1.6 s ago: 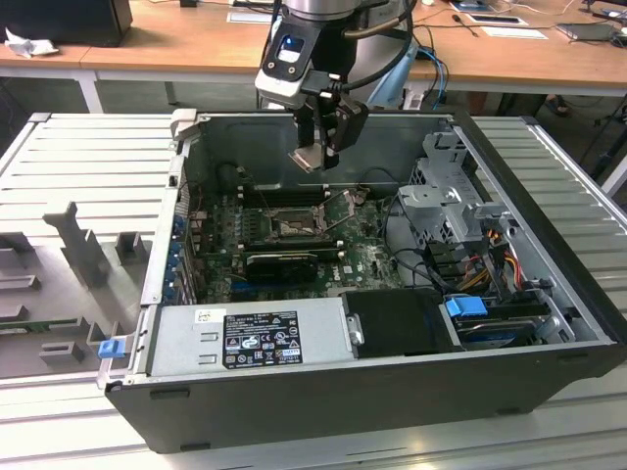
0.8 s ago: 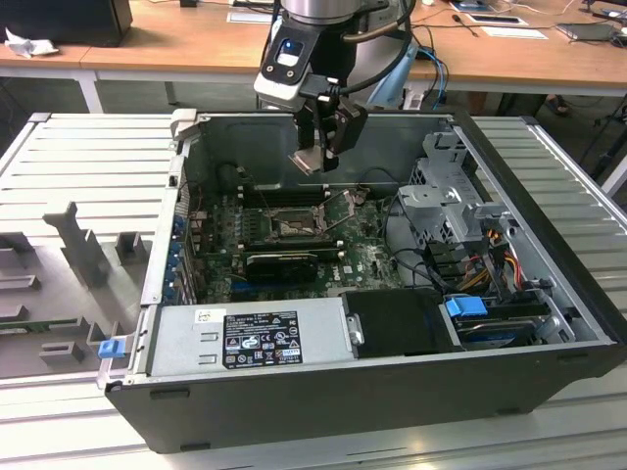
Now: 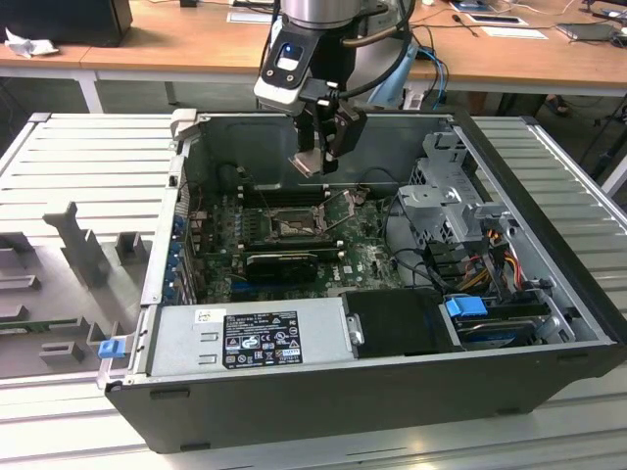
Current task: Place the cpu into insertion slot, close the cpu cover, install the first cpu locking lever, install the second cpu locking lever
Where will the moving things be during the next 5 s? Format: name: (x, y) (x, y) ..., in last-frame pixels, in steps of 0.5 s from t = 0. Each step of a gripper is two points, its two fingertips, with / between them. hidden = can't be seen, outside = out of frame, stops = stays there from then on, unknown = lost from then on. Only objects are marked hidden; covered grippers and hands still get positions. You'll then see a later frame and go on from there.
square silver CPU chip: (311, 162) (310, 163) (310, 164) (310, 164) (310, 165) (310, 166) (309, 167) (309, 169) (309, 171) (309, 172) (308, 177)
gripper: (327, 173)/(308, 155) (327, 174)/(308, 156) (327, 175)/(308, 157) (327, 175)/(308, 157) (327, 176)/(308, 157) (326, 177)/(308, 158) (326, 177)/(309, 158) (326, 178)/(309, 159) (325, 181)/(310, 162) (323, 184)/(310, 164) (323, 187)/(309, 167)

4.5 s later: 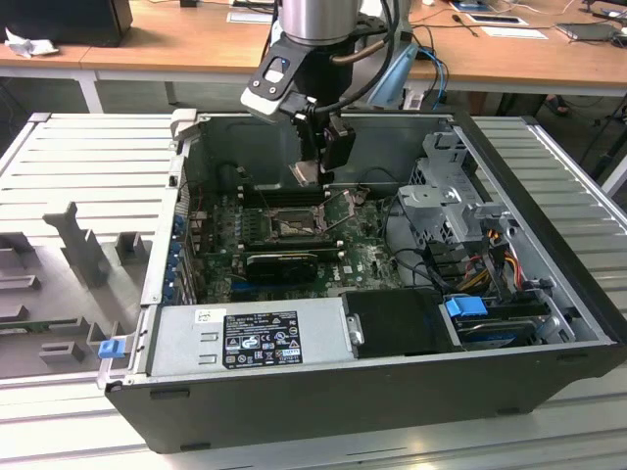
square silver CPU chip: (309, 172) (308, 177) (307, 183) (306, 188) (305, 193) (303, 197) (301, 200) (299, 204) (298, 209) stops
gripper: (323, 184)/(310, 164) (323, 187)/(309, 167) (322, 191)/(310, 170) (319, 199)/(310, 178) (317, 205)/(311, 184) (311, 210)/(306, 189) (309, 214)/(305, 192) (308, 217)/(304, 196) (307, 222)/(303, 201) stops

